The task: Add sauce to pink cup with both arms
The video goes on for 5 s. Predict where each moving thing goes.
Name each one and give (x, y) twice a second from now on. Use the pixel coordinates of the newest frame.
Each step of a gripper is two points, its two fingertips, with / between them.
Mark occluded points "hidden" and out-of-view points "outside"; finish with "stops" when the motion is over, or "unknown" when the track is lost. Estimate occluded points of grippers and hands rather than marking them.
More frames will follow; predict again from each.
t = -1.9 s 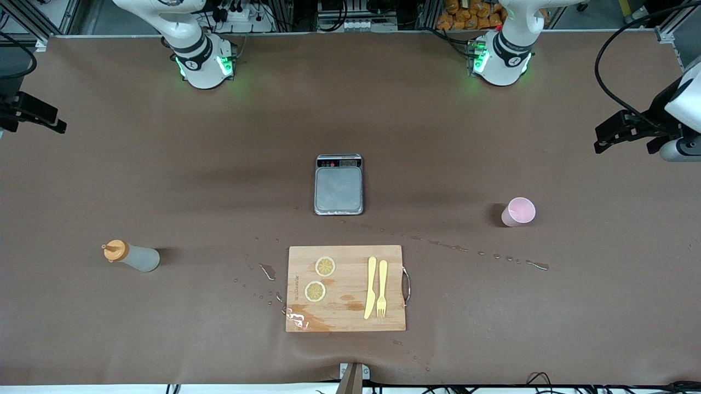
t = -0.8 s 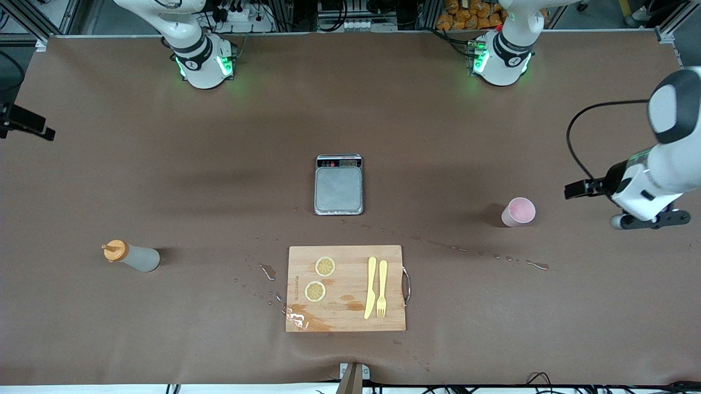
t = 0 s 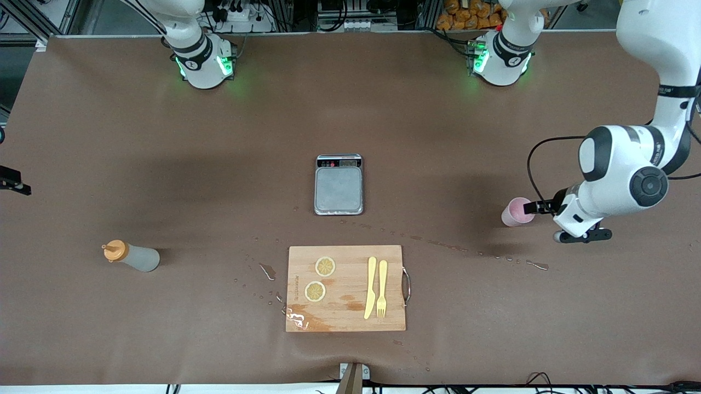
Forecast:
pink cup: (518, 212) (517, 212) (513, 214) (478, 212) (396, 187) (351, 184) (339, 187) stops
sauce bottle with orange cap: (133, 256) (133, 256) (133, 256) (133, 256) (133, 256) (133, 256) (133, 256) (133, 255) (132, 250) (131, 242) (150, 240)
robot's left gripper: (527, 210)/(557, 208) (520, 214)/(541, 213) (526, 216)/(527, 216) (488, 211)/(489, 211) (409, 184)/(410, 184) (360, 176)/(361, 176) (344, 179)/(345, 178) (343, 182)/(345, 181) (346, 192)/(367, 178) (438, 204)/(471, 185) (534, 194)/(573, 183)
robot's right gripper: outside/(28, 191) (28, 238)/(54, 215) (69, 260)/(88, 231) (87, 261)/(105, 232) (96, 265)/(116, 237) (115, 268)/(134, 241) (126, 267)/(143, 240) (132, 263)/(142, 246) (133, 257)/(140, 245) (122, 246)/(126, 234) (130, 244)/(134, 231)

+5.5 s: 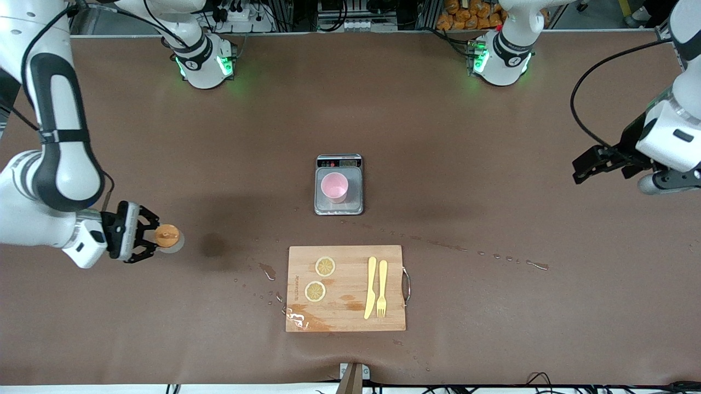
sauce bottle with orange cap: (169, 238) hidden hidden hidden hidden (266, 190) (271, 182) (273, 176) (267, 179) (263, 181) (241, 192)
robot's left gripper: (578, 178)/(623, 173) (584, 162)/(630, 159) stops
robot's right gripper: (168, 244)/(170, 231) (189, 233)/(189, 219) (207, 211)/(207, 198) (235, 195)/(237, 182) (250, 190)/(251, 178) (264, 191)/(264, 179) (266, 185)/(267, 172) (271, 178)/(272, 166) (263, 183)/(264, 171) (260, 185)/(262, 173) (239, 196)/(242, 184)

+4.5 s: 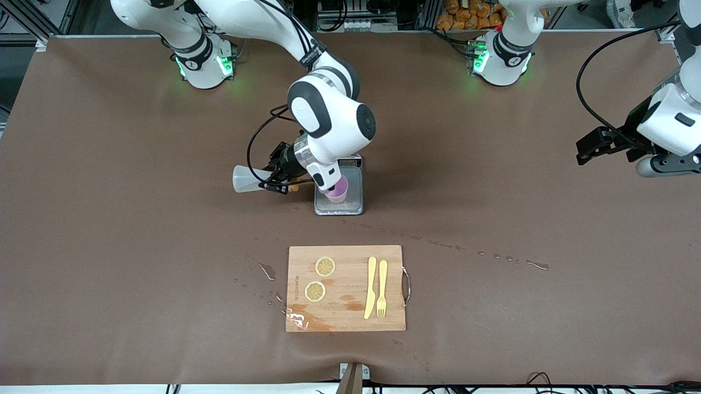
sauce bottle with orange cap: (263, 181) (241, 192) (213, 204) (184, 216) (163, 226) (149, 234) (149, 242) (151, 246) (147, 246) (140, 249) (137, 250)
robot's left gripper: (581, 161)/(626, 158) (580, 161)/(626, 158) (581, 161)/(626, 158) (581, 161)/(627, 158) (582, 161)/(627, 158) (582, 161)/(627, 158) (583, 161)/(629, 158) (585, 161)/(631, 157) (589, 162)/(634, 157) (596, 162)/(641, 158) (595, 162)/(641, 158)
robot's right gripper: (260, 185)/(261, 173) (238, 197)/(242, 184) (204, 207)/(211, 195) (172, 218)/(179, 205) (154, 227)/(158, 214) (142, 239)/(146, 226) (151, 249)/(153, 237) (148, 252)/(151, 241) (146, 253)/(149, 241) (129, 259)/(137, 232) (108, 266)/(119, 236)

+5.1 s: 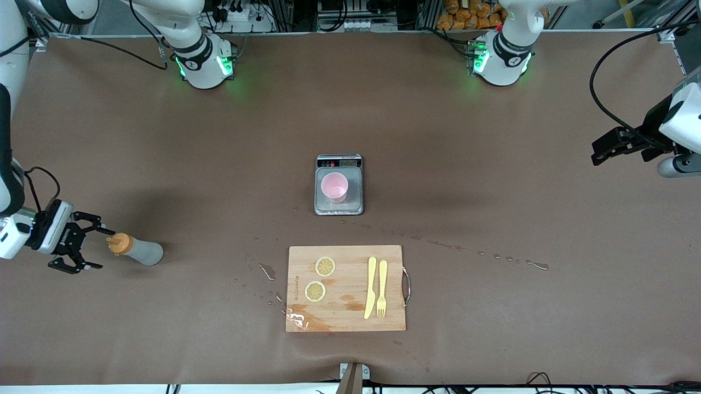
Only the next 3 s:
robot's left gripper: (595, 162)/(641, 158) (596, 162)/(641, 158) (596, 162)/(642, 158) (596, 162)/(642, 158) (600, 162)/(646, 157) (602, 161)/(649, 157) (603, 148)/(652, 147)
robot's right gripper: (102, 266)/(113, 235) (68, 254)/(85, 220) (62, 211)/(93, 182) (35, 168)/(78, 156) (14, 143)/(59, 140) (7, 140)/(52, 138) (8, 139)/(53, 139)

